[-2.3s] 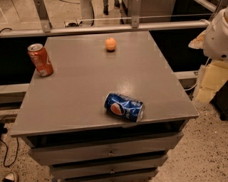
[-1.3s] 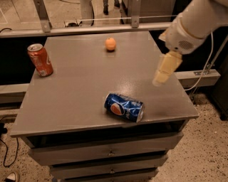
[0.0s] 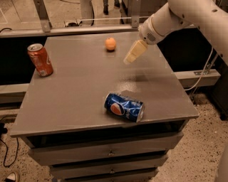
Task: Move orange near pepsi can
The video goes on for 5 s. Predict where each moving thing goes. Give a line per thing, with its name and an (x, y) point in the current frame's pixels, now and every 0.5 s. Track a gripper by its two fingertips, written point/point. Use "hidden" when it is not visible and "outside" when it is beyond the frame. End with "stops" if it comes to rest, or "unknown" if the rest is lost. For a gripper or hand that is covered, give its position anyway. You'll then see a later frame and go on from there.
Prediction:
orange: (111, 44) (111, 44) (111, 44) (111, 44) (111, 44) (111, 44) (112, 40) (111, 37) (112, 38) (116, 42) (121, 46)
robot gripper: (139, 28)/(126, 62) (133, 28)/(118, 56) (127, 29)/(109, 49) (122, 30)/(102, 45) (118, 33)/(100, 48) (110, 39)/(104, 47) (108, 37)/(106, 44) (107, 34)/(106, 42) (109, 35)/(107, 44) (112, 39)/(111, 48) (118, 43)/(117, 54)

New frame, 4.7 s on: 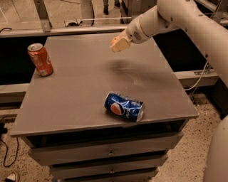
orange: (117, 43) (125, 47) (138, 51) (146, 60) (147, 63) (144, 66) (142, 73) (138, 77) (135, 83) (133, 84) (131, 85)
robot gripper: (113, 40)/(113, 50) (121, 45)/(121, 55) (133, 50)/(134, 59) (141, 57)/(143, 67) (142, 60)/(145, 71) (139, 62)/(143, 74) (135, 69)/(142, 80) (131, 73)/(139, 85) (128, 79)/(136, 90) (126, 80)/(134, 91) (124, 80)/(133, 92)

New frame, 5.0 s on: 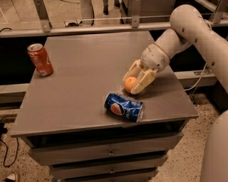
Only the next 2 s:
robot gripper: (124, 80)/(133, 92) (122, 71)/(144, 96) (132, 57)/(155, 89) (147, 41)/(167, 76) (162, 25)/(179, 63)

